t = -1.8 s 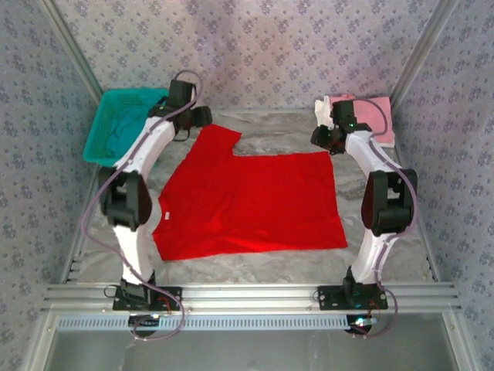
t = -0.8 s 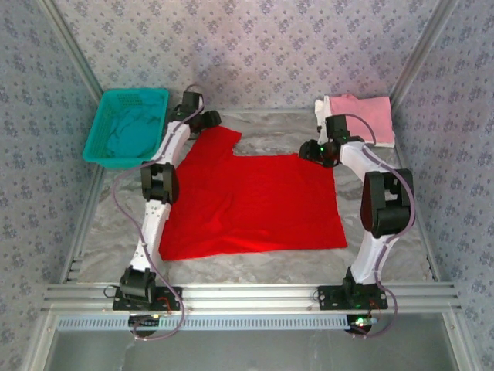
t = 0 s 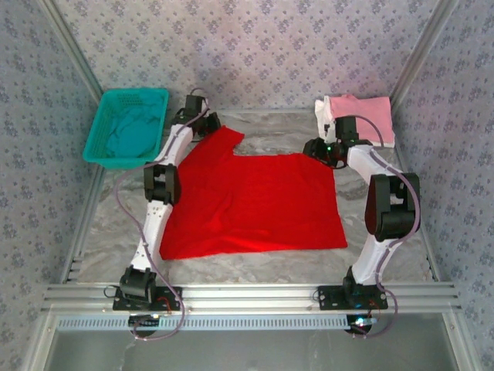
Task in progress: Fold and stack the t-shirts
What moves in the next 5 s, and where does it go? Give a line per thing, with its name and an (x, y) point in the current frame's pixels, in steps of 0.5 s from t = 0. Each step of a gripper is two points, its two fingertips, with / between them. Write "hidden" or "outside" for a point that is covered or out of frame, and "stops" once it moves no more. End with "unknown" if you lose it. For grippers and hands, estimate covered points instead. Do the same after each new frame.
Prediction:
robot's left gripper: (219, 126)/(219, 126) (220, 113)/(220, 113) (205, 107)/(220, 105) (205, 129)/(222, 125) (212, 130)/(222, 126) (226, 131)/(227, 131) (217, 117)/(217, 117) (217, 115)/(217, 115) (216, 120)/(216, 120) (212, 130)/(212, 130) (208, 130)/(208, 130)
robot's right gripper: (305, 151)/(314, 156) (307, 153)/(316, 157) (305, 149)/(315, 154) (301, 150)/(311, 154) (304, 153)/(313, 158) (305, 154)/(314, 159) (312, 153)/(322, 157) (316, 156)/(327, 160) (322, 152)/(333, 156) stops

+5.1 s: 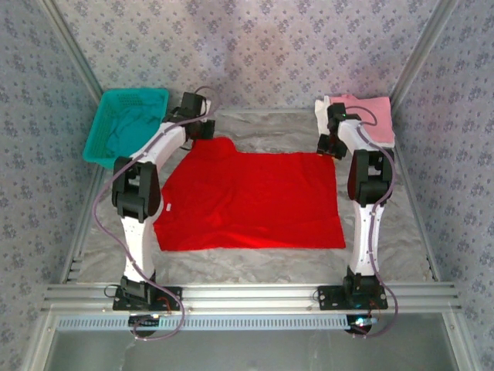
red t-shirt: (245, 198) (246, 199) (248, 200) (249, 201) (249, 203) (250, 207) (250, 212) stops
robot's left gripper: (208, 131)/(208, 131) (206, 131)/(206, 131) (200, 132)/(200, 132) (191, 146)/(191, 146) (185, 152)/(185, 152) (181, 172)/(181, 172) (182, 186)/(182, 186) (177, 210)/(187, 210) (184, 199)/(197, 198) (184, 206)/(196, 205) (192, 210)/(194, 210)
robot's right gripper: (322, 154)/(333, 157) (323, 151)/(332, 153) (329, 154)/(329, 154) (334, 153)/(335, 153) (336, 150)/(336, 150) (335, 163)/(335, 163) (337, 168)/(337, 168) (336, 189)/(344, 193) (313, 182)/(325, 185) (293, 184)/(306, 184) (292, 184)/(305, 183)

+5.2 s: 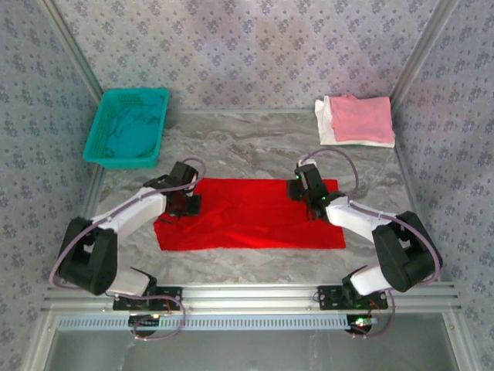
robot's left gripper: (193, 210)/(193, 210) (177, 213)/(189, 211) (185, 213)/(185, 213) (175, 214)/(187, 211) (183, 220)/(183, 220) (191, 220)/(191, 220) (203, 227)/(203, 227) (218, 216)/(218, 216) (197, 214)/(207, 214) (193, 213)/(204, 212) (201, 212)/(201, 212)

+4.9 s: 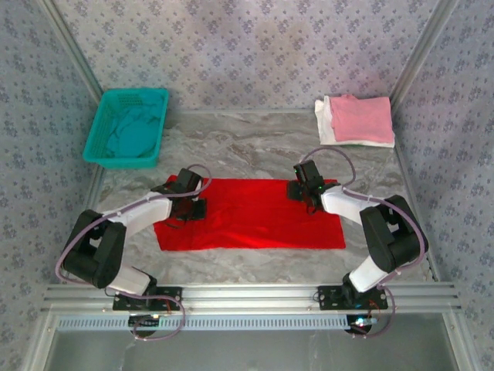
robot's left gripper: (201, 213)/(201, 213) (208, 212)/(208, 212) (221, 221)/(228, 226) (207, 215)/(217, 217) (222, 218)/(225, 219) (239, 219)/(248, 227) (192, 205)/(204, 205) (174, 208)/(185, 205) (180, 196)/(182, 195) (180, 199)/(183, 198) (175, 191)/(175, 191)

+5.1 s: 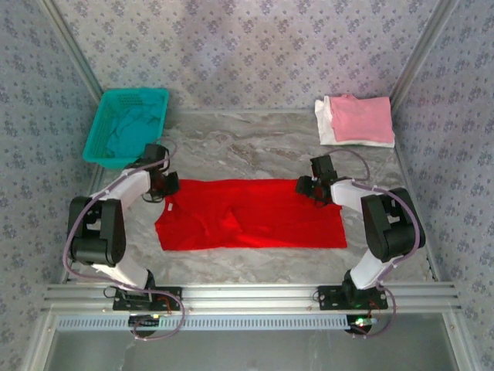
red t-shirt: (250, 214) (250, 213) (250, 213) (250, 213) (250, 213) (250, 213) (250, 213) (250, 213) (250, 213) (251, 211) (252, 202)
robot's left gripper: (173, 190)/(173, 190) (168, 185)/(170, 184) (161, 185)/(168, 183) (193, 227)/(202, 225) (198, 246)/(206, 243) (200, 246)/(203, 245) (193, 238)/(193, 238) (182, 234)/(194, 232) (183, 200)/(191, 197) (183, 196)/(190, 193) (196, 158)/(203, 156)
robot's right gripper: (301, 187)/(314, 192) (301, 186)/(313, 192) (301, 186)/(314, 192) (301, 186)/(313, 191) (300, 186)/(313, 191) (300, 186)/(313, 191) (300, 186)/(313, 191) (299, 186)/(312, 191) (297, 187)/(311, 190) (297, 192)/(310, 193) (292, 207)/(305, 207)

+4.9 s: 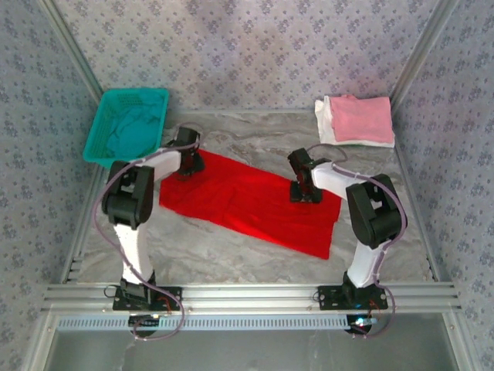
red t-shirt: (254, 201) (242, 206) (243, 206) (247, 201) (255, 188) (259, 181) (259, 180) (259, 179) (263, 172) stops
robot's left gripper: (191, 169)/(198, 167) (214, 125)/(220, 124) (192, 146)/(199, 143) (201, 174)/(205, 172) (239, 130)/(243, 129) (235, 125)/(240, 123) (232, 140)/(236, 139) (234, 143)/(237, 142) (238, 135)/(242, 134) (225, 135)/(234, 133) (221, 221)/(231, 219)
robot's right gripper: (296, 201)/(310, 201) (267, 230)/(281, 228) (271, 196)/(286, 197) (279, 159)/(294, 160) (293, 167)/(309, 170) (285, 162)/(299, 164) (278, 150)/(279, 150) (280, 150)/(281, 150) (284, 142)/(286, 143) (286, 135)/(295, 138) (291, 209)/(302, 209)

